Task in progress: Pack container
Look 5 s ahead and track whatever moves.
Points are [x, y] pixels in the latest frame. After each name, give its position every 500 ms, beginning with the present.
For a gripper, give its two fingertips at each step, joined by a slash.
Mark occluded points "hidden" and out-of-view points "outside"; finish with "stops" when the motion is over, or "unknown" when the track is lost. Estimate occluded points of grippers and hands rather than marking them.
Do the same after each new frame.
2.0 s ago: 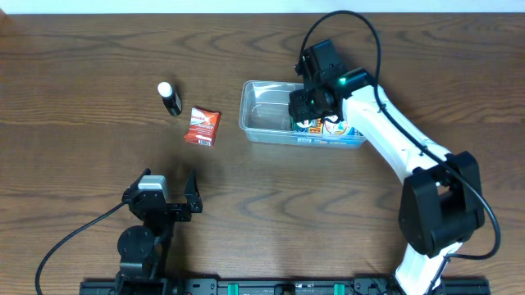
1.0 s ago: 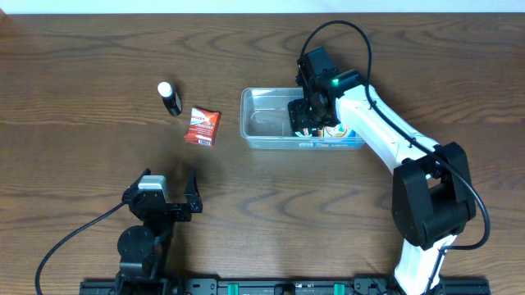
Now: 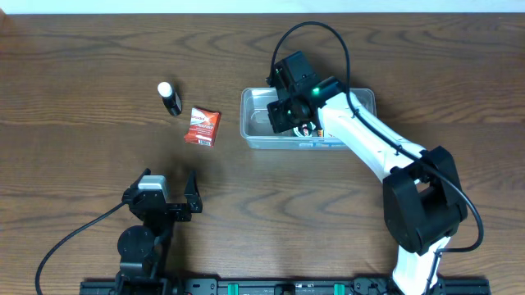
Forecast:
robot's left gripper: [150, 169]/[192, 170] [150, 169]/[192, 170] [150, 169]/[192, 170] [150, 169]/[192, 170] [150, 169]/[192, 170] [150, 169]/[192, 170] [150, 169]/[192, 169] [154, 160]/[197, 163] [172, 128]/[210, 130] [178, 121]/[214, 125] [180, 118]/[216, 123]
robot's right gripper: [276, 119]/[276, 119] [282, 123]/[282, 123] [293, 119]/[293, 119] [297, 80]/[297, 80] [416, 68]/[459, 76] [451, 74]/[493, 89] stops

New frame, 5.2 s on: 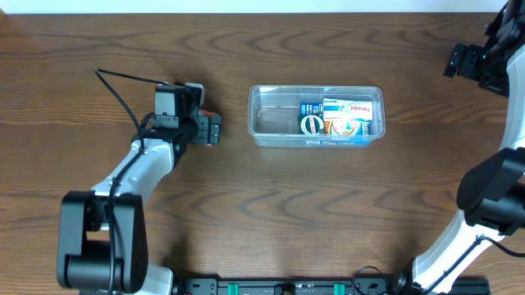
small red box: [203, 126] [203, 125] [203, 123] [203, 121] [221, 107] [254, 87] [283, 97] [288, 104] hidden hidden hidden
robot's left gripper: [182, 118]/[217, 123] [187, 123]/[221, 127] [192, 124]/[216, 128] [191, 117]/[212, 121] [208, 101]/[231, 108] [238, 80]/[262, 84] [273, 99]/[295, 103] [273, 104]/[294, 107] [271, 105]/[292, 107] [271, 107]/[292, 108] [272, 112]/[293, 113]

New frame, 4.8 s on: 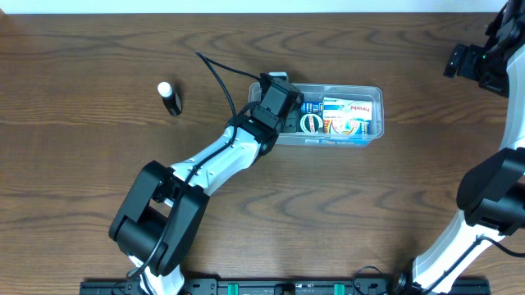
robot's left gripper: [271, 108]/[292, 109] [273, 114]/[300, 115] [272, 113]/[301, 115] [270, 117]/[274, 117] [262, 113]/[265, 114] [225, 79]/[235, 81] [141, 75]/[180, 71] [142, 78]/[181, 76] [150, 89]/[183, 88] [154, 85]/[180, 84] [154, 86]/[180, 85]

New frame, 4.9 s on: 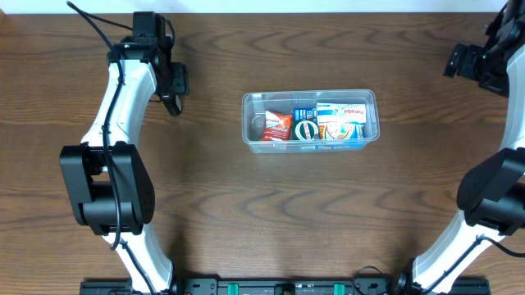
dark bottle with white cap: [170, 99] [170, 99] [170, 99] [167, 100] [184, 98] [213, 94] [242, 90] [249, 98] [257, 107] [256, 110] [256, 113]
robot's left gripper: [154, 86]/[180, 85] [156, 90]/[181, 89] [154, 92]/[172, 91] [157, 92]/[169, 91] [154, 83]/[167, 82] [184, 61]/[198, 62] [236, 71]/[249, 75] [247, 83]/[260, 87] [252, 90]/[264, 93] [250, 93]/[262, 95] [248, 95]/[260, 98]

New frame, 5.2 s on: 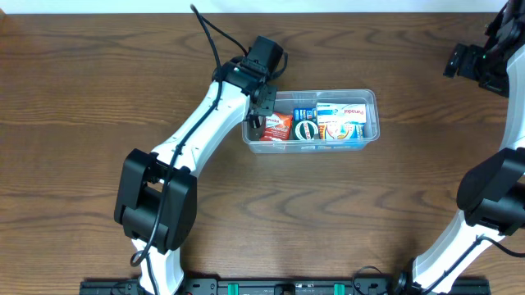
robot's left gripper: [246, 100]/[258, 102] [241, 101]/[261, 105] [240, 93]/[262, 97] [156, 71]/[197, 66] [99, 85]/[140, 71] [83, 68]/[128, 49] [83, 121]/[130, 101] [121, 151]/[158, 132] [130, 154]/[163, 132] [129, 151]/[161, 128] [131, 130]/[168, 115]
robot's right gripper: [450, 73]/[492, 88] [450, 73]/[492, 88] [450, 73]/[492, 88] [450, 73]/[492, 88] [450, 73]/[492, 88] [440, 71]/[481, 85] [474, 49]/outside [514, 157]/outside outside outside outside

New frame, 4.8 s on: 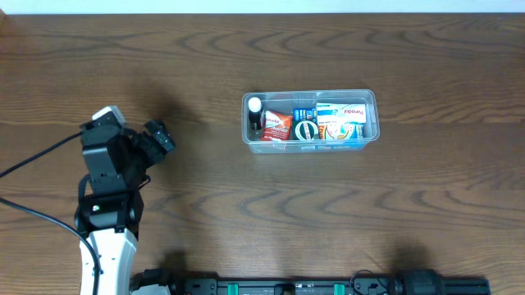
robot's left gripper: [128, 139]/[163, 120] [135, 129]/[172, 115] [136, 127]/[173, 115] [135, 125]/[173, 115] [134, 122]/[173, 113] [138, 124]/[176, 115] [141, 115]/[181, 112] [136, 140]/[184, 147] [132, 186]/[180, 188] [127, 191]/[181, 198] [130, 160]/[182, 169]
robot's right gripper: outside outside outside [416, 267]/[481, 243] [374, 184]/[421, 169] [360, 171]/[402, 153] [358, 173]/[398, 162] [366, 169]/[407, 162] stops

